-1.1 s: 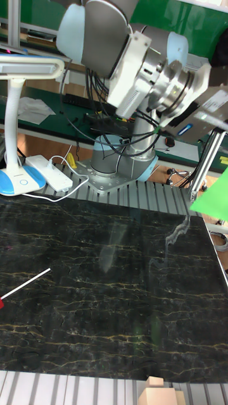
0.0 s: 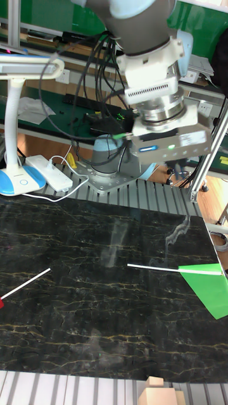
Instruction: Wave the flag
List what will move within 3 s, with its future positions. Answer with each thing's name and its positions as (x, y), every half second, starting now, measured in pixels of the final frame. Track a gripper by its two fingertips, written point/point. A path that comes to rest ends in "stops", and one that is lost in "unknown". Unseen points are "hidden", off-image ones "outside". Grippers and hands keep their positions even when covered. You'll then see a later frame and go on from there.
robot gripper: (179, 179)/(184, 178) (150, 188)/(154, 187) (120, 196)/(125, 197) (114, 212)/(118, 212) (107, 227)/(112, 227) (104, 236)/(109, 236) (102, 243)/(106, 244)

